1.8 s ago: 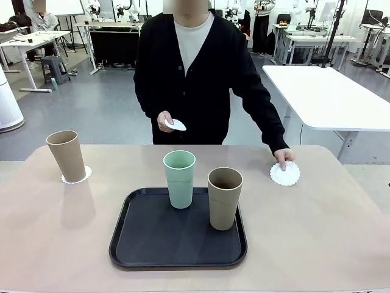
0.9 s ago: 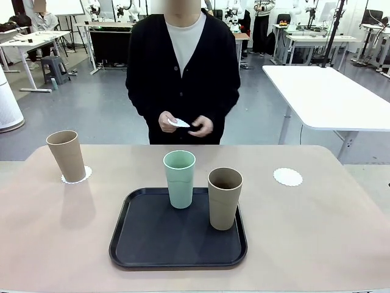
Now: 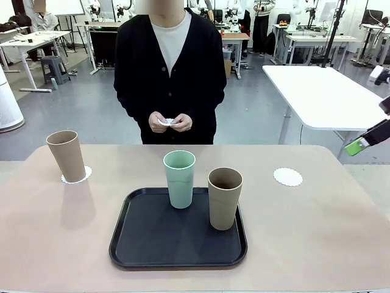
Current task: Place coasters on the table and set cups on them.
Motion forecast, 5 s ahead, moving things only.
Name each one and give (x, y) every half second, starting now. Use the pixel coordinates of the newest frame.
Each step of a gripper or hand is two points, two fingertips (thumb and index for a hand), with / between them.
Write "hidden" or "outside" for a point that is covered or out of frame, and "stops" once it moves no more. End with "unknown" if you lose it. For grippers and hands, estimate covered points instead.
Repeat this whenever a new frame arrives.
white scalloped coaster: (169, 122) (170, 122) (175, 121) (182, 120) stops
hand on the left: (166, 123)/(166, 127) (167, 122)/(167, 127) (173, 121)/(173, 126) (179, 121)/(179, 125) stops
hand on the right: (172, 123)/(170, 126) (173, 122)/(171, 125) (179, 121)/(178, 125) (185, 120)/(184, 125) (185, 121)/(184, 125) (185, 121)/(184, 125) stops
robot's right gripper: (350, 151)/(349, 150) (331, 153)/(334, 162) (332, 153)/(334, 162) (319, 151)/(333, 172) (278, 161)/(287, 184) (266, 171)/(273, 192) (266, 172)/(273, 193) (265, 170)/(271, 191) (256, 170)/(263, 192) (248, 178)/(258, 198) (245, 179)/(254, 199)

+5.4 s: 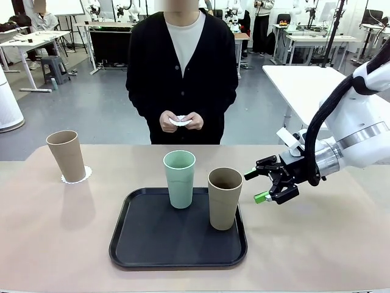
brown cup: (224, 198) (224, 198) (224, 198) (224, 198) (224, 198) (224, 198) (224, 198) (224, 198) (224, 198) (223, 192) (231, 162)
robot's right gripper: (245, 179)/(254, 199) (239, 186)/(250, 206) (234, 190)/(246, 212) (234, 187)/(245, 209) (231, 188)/(241, 209) (227, 187)/(236, 209) (223, 191)/(232, 213) (219, 193)/(230, 215) (215, 205)/(220, 215) (215, 207)/(218, 212) (227, 164)/(229, 178)

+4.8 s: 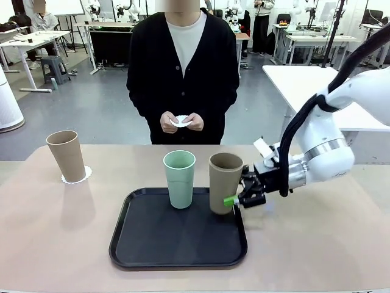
brown cup: (224, 183) (241, 130) (237, 123) (246, 121) (307, 120) (323, 120) (325, 120) (323, 122) (312, 138) (304, 147) (301, 149)
robot's right gripper: (218, 186)/(223, 203) (236, 140)/(236, 151) (234, 132)/(233, 144) (237, 131)/(237, 143) (302, 128)/(305, 139) (321, 125)/(323, 137) (318, 126)/(319, 137) (318, 126)/(319, 137) (302, 145)/(304, 157) (298, 151)/(301, 163) (293, 153)/(296, 165)

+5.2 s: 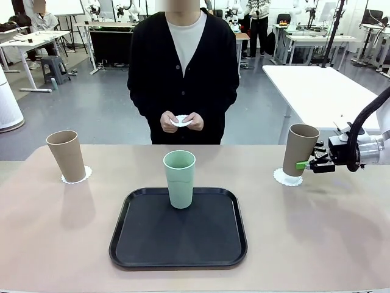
brown cup: (299, 150) (296, 155) stops
robot's right gripper: (292, 154)/(296, 165) (290, 158)/(293, 170) (290, 158)/(294, 171) (290, 158)/(294, 171) (295, 162)/(299, 175) (311, 166)/(316, 178) (328, 150)/(328, 161) (347, 140)/(330, 149) (355, 135)/(339, 142) stops

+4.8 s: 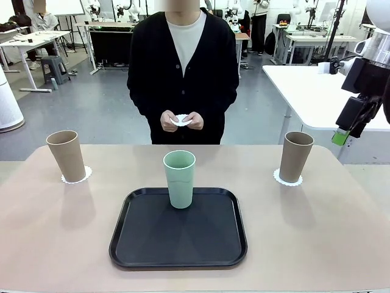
white scalloped coaster: (181, 120) (181, 120) (181, 120) (182, 121) (182, 121) (179, 142) hidden hidden hidden hidden hidden
hand on the left: (178, 121)/(177, 126) (178, 121)/(177, 126) (178, 121)/(178, 126) (179, 122)/(178, 126) (179, 122)/(177, 126) (175, 140)/(172, 145) (177, 155)/(172, 160) (186, 134)/(182, 139) (180, 131)/(179, 136) (175, 133)/(176, 138) (176, 134)/(176, 139)
hand on the right: (182, 120)/(185, 125) (183, 120)/(185, 125) (183, 121)/(186, 125) (183, 121)/(186, 125) (184, 121)/(186, 125) (181, 114)/(178, 121) (181, 112)/(177, 120) (176, 116)/(178, 125) (172, 125)/(173, 131) (169, 127)/(170, 134) (170, 128)/(171, 136)
robot's right gripper: (353, 136)/(337, 143) (377, 149)/(357, 143) outside/(389, 138) outside outside outside outside outside outside outside (337, 135)/(332, 136)

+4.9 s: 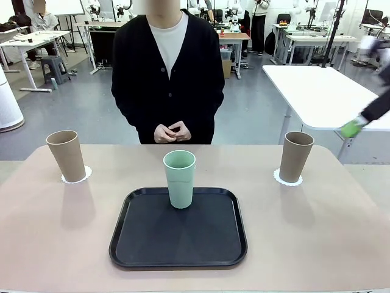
hand on the left: (175, 134)/(175, 139) (181, 134)/(179, 142) (193, 123)/(190, 132) (192, 129)/(189, 136) (191, 136)/(189, 140) (191, 141)/(188, 144) (190, 141)/(186, 144) (189, 141)/(185, 144) (190, 140)/(184, 144) stops
hand on the right: (169, 128)/(170, 135) (176, 128)/(175, 141) (180, 119)/(175, 133) (180, 124)/(178, 137) (181, 129)/(181, 140) (181, 133)/(184, 143) stops
robot's right gripper: (358, 136)/(356, 132) (269, 172)/(263, 189) (258, 181)/(253, 199) (255, 179)/(250, 198) (232, 151)/(230, 169) (210, 156)/(213, 175) (213, 160)/(214, 179) (214, 164)/(214, 183) (214, 164)/(214, 183) (209, 168)/(209, 187) (199, 174)/(198, 194)

